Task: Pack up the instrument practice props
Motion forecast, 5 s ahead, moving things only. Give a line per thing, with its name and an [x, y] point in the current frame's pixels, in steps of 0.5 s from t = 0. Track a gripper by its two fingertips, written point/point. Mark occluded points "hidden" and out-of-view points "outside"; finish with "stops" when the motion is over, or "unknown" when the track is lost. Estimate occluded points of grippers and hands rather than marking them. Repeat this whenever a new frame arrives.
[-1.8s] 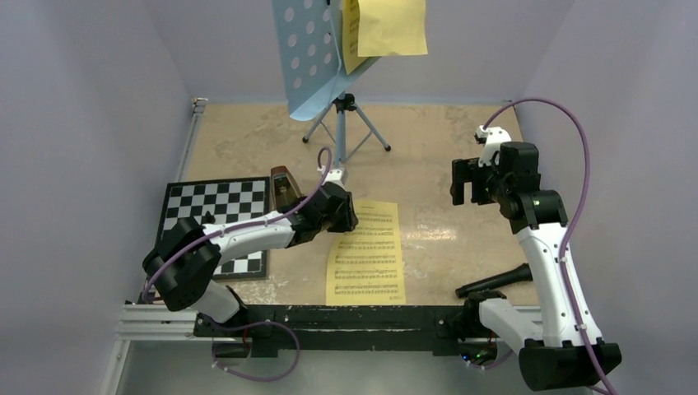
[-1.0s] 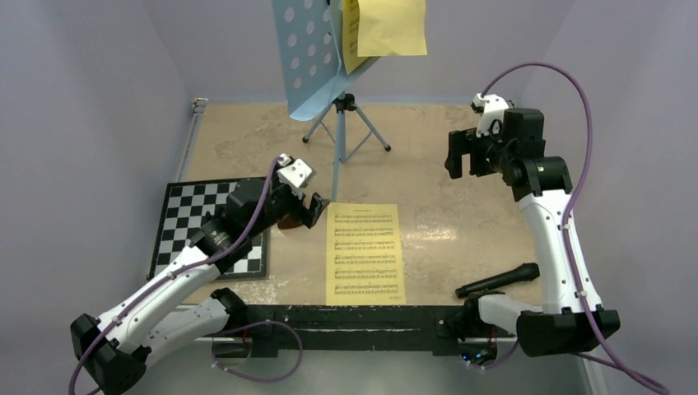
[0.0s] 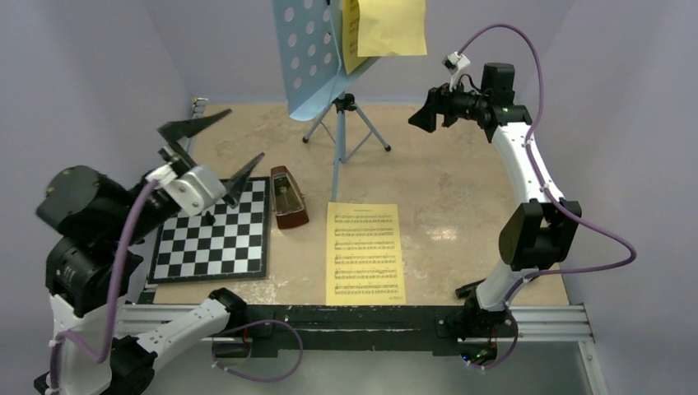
robot's left gripper: [236, 110]/[267, 150] [286, 56]/[306, 81] [281, 45]/[284, 49] [272, 13]/[275, 17] [251, 16]/[253, 19] [240, 14]/[250, 28] [195, 11]/[232, 48] [284, 31]/[300, 82] [346, 13]/[349, 46] outside outside
robot's right gripper: [409, 121]/[426, 109] [399, 125]/[414, 112] [395, 127]/[410, 115] [394, 131]/[409, 119] [398, 133]/[414, 118] [410, 124]/[429, 102] [402, 89]/[416, 71] [402, 57]/[407, 44] [415, 40]/[417, 24] [424, 33]/[429, 16] [424, 35]/[428, 19]

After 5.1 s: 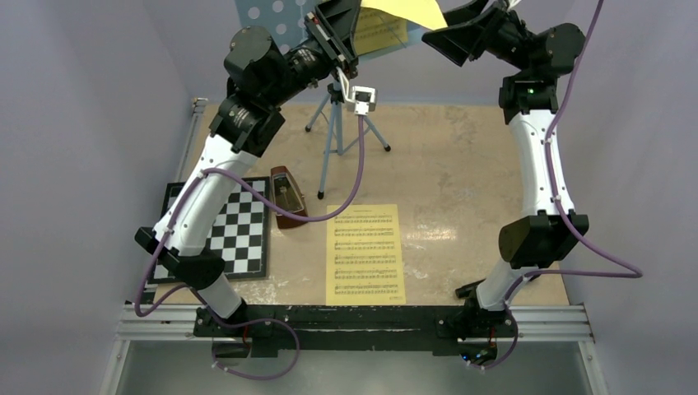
yellow sheet music page: [383, 21] [371, 21] [369, 22] [370, 22] [370, 22] [374, 20] [373, 17] [364, 14] hidden [251, 2] [266, 116]
robot's right gripper: [424, 35]/[428, 19] [423, 63]/[434, 44] [394, 61]/[412, 38] [380, 44]/[395, 28] [383, 24]/[391, 16] [384, 25]/[384, 24] [384, 26]/[385, 26] [384, 26]/[385, 25] [384, 25]/[385, 25] [372, 40]/[395, 13] [388, 46]/[424, 8]

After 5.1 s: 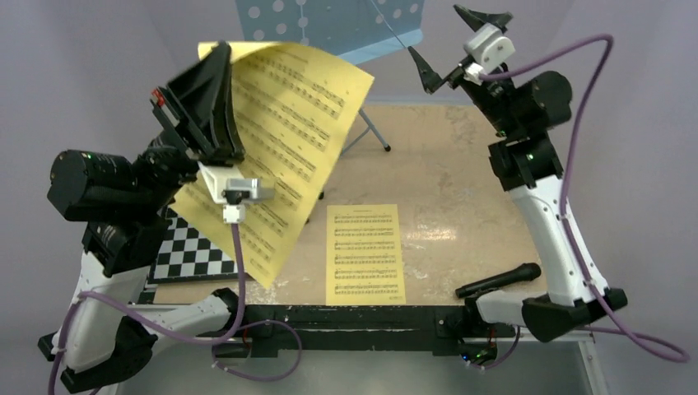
yellow sheet music page: [270, 153] [306, 223] [341, 292] [377, 271] [394, 251] [386, 250] [373, 253] [361, 249] [358, 250] [362, 250] [374, 242]
robot's left gripper: [226, 44]/[226, 44] [292, 194]/[292, 194] [354, 247]/[354, 247] [382, 223]/[382, 223] [371, 206]/[371, 206] [353, 214]/[353, 214] [351, 211]/[351, 211] [346, 200]/[346, 200] [347, 200]/[347, 200] [354, 202]/[354, 202] [360, 195]/[360, 195]
robot's right gripper: [410, 46]/[453, 6] [450, 114]/[495, 86] [453, 135]/[495, 110] [460, 138]/[503, 116] [459, 140]/[501, 120] [459, 143]/[501, 124] stops

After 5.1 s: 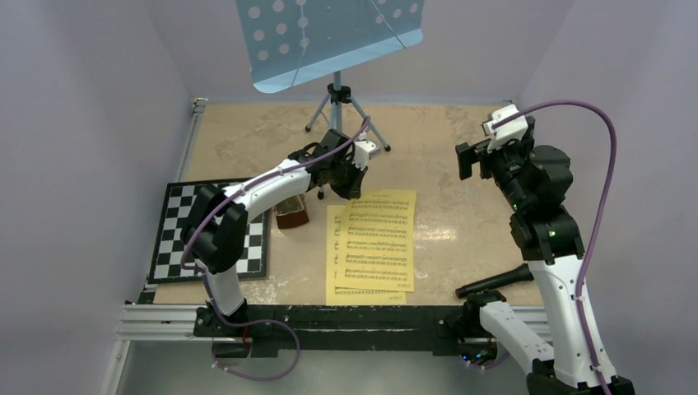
robot's left gripper: [360, 196]/[360, 196] [351, 200]/[351, 200] [345, 205]/[345, 205] [341, 198]/[346, 209] [328, 161]/[337, 192] [228, 28]/[269, 65] [252, 22]/[272, 35] [276, 44]/[277, 44] [277, 46]/[277, 46] [280, 45]/[281, 46] [284, 43]/[285, 44]
robot's right gripper: [458, 145]/[499, 128] [456, 145]/[497, 128] [458, 146]/[498, 129] [456, 148]/[496, 130] [439, 135]/[475, 116] [391, 112]/[412, 108] [351, 101]/[364, 109] [348, 97]/[356, 104] [340, 101]/[346, 109] [339, 101]/[344, 110] [340, 89]/[345, 99]

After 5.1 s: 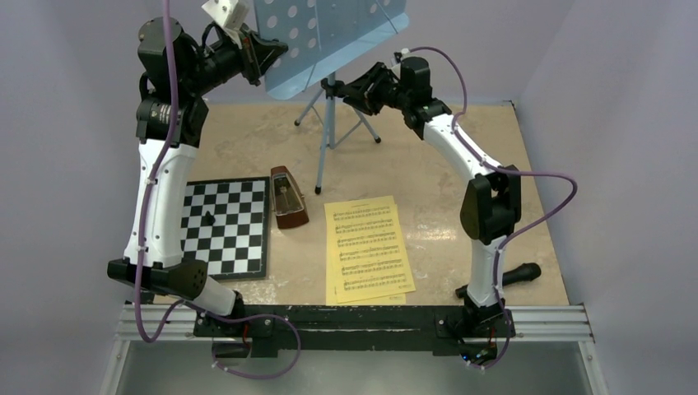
robot's right gripper: [339, 90]/[344, 100] [339, 91]/[342, 97] [336, 91]/[337, 93] [337, 92]/[339, 91] [325, 122]/[335, 103] [346, 90]/[355, 93] [332, 91]/[337, 96] [332, 89]/[336, 92] [333, 89]/[338, 92] [334, 88]/[341, 92] [332, 87]/[332, 87]

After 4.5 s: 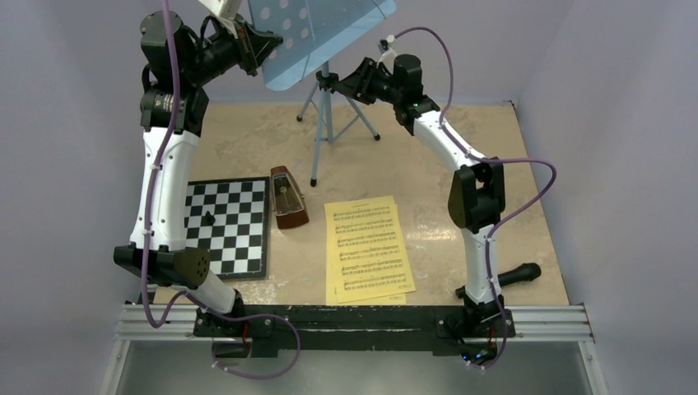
robot's right gripper: [334, 87]/[340, 91] [332, 87]/[332, 87] [332, 90]/[332, 88] [337, 114]/[341, 91] [358, 78]/[375, 68] [333, 105]/[340, 117] [333, 83]/[338, 96] [334, 84]/[338, 93] [334, 84]/[335, 85] [336, 83]/[336, 82] [334, 82]/[334, 78]

